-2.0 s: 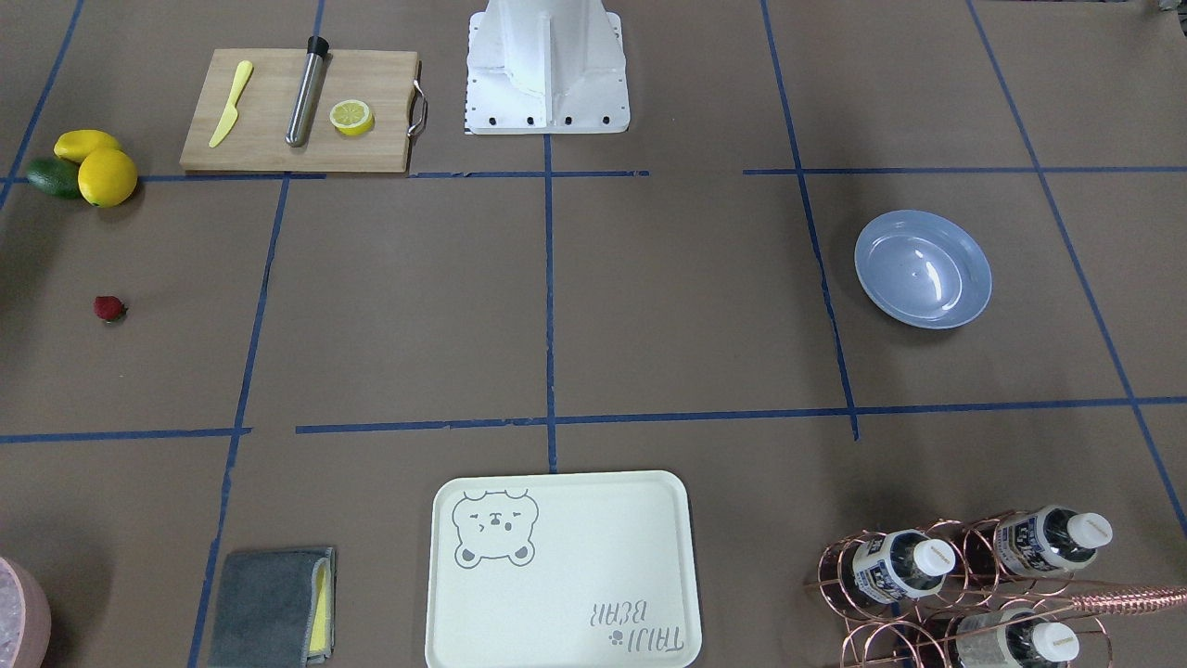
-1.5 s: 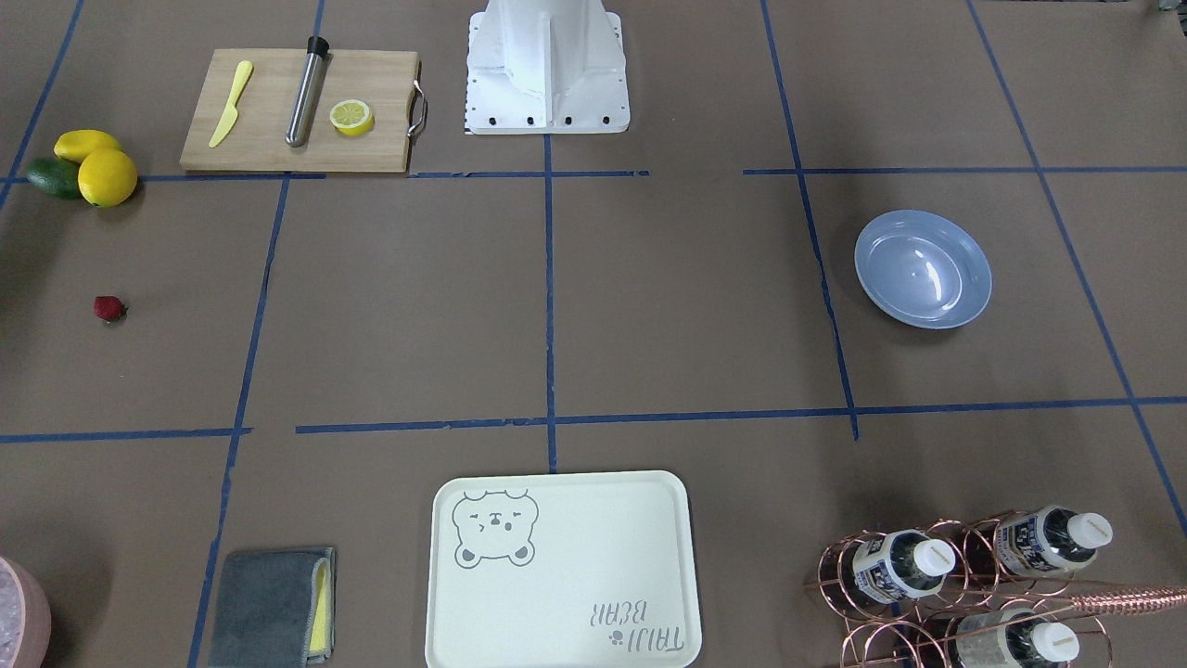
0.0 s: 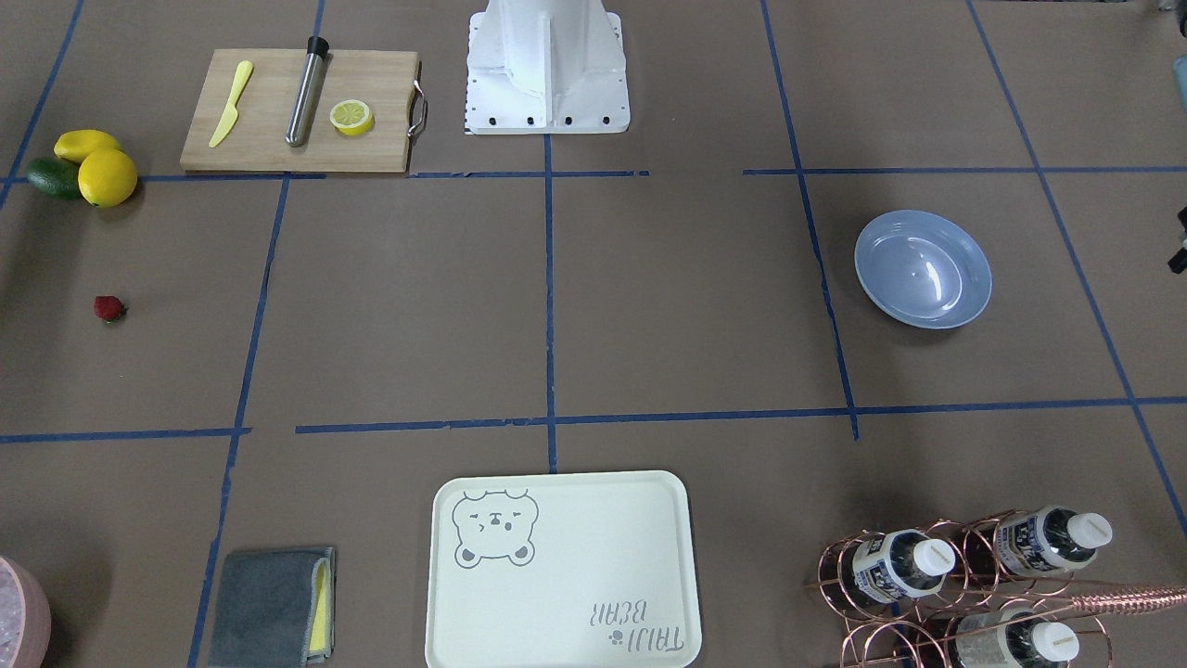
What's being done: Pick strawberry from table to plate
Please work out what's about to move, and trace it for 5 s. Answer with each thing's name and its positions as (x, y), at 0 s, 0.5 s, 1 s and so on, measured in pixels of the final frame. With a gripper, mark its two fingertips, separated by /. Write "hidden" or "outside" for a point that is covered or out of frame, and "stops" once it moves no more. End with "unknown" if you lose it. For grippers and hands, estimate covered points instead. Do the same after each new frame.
light blue plate: (922, 269) (922, 269) (922, 269) (915, 267) (907, 265) (774, 281) (630, 299) (561, 286) (545, 282) stops
robot's left gripper: outside/(1182, 271) (1128, 303)/(1060, 283) (1026, 294)/(994, 286) (1000, 287)/(972, 279) (974, 281)/(972, 281) (911, 294)/(908, 293) (711, 310)/(709, 310) (613, 288)/(611, 288) (612, 290)/(609, 290) (634, 294)/(592, 286) (787, 334)/(716, 313)

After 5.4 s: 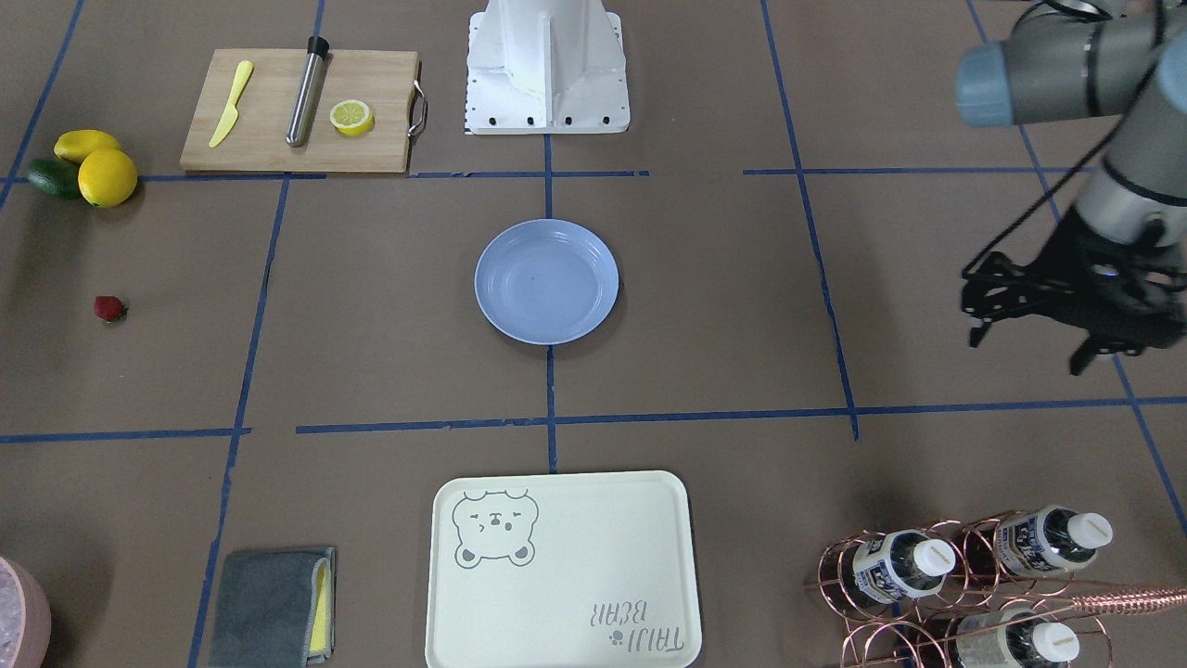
red strawberry: (109, 308) (109, 308) (109, 308) (109, 308) (109, 308) (109, 308) (108, 308) (128, 308) (198, 306) (361, 294) (519, 282)
robot's left gripper: (1062, 369)/(970, 343) outside/(1185, 298) outside outside stops
robot's right gripper: outside outside outside (15, 281)/outside (106, 311)/(35, 324) (130, 310)/(61, 323) (136, 308)/(71, 321) (126, 314)/(102, 319) (203, 311)/(179, 317) (401, 300)/(378, 303) (535, 292)/(513, 291)

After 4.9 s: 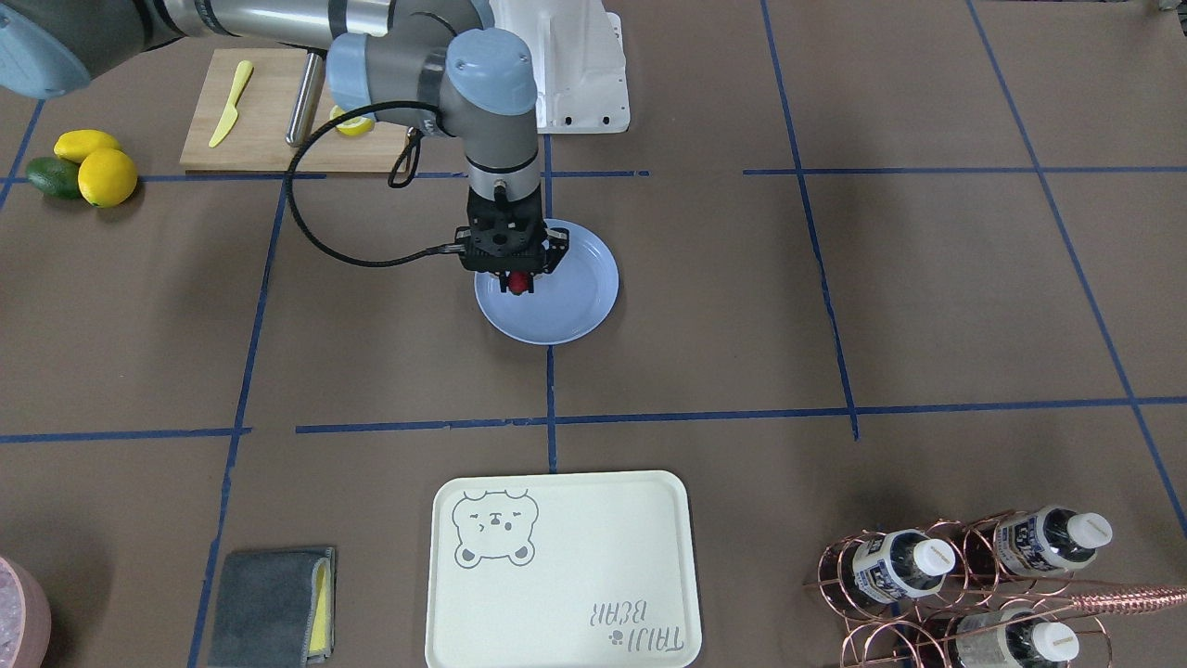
red strawberry: (517, 282) (528, 280) (538, 277) stops
robot's right gripper: (526, 291)/(503, 291) (560, 287)/(539, 286) (555, 287)/(534, 285) (561, 289)/(529, 288) (526, 315)/(454, 317) (217, 376)/(125, 395) outside outside outside stops

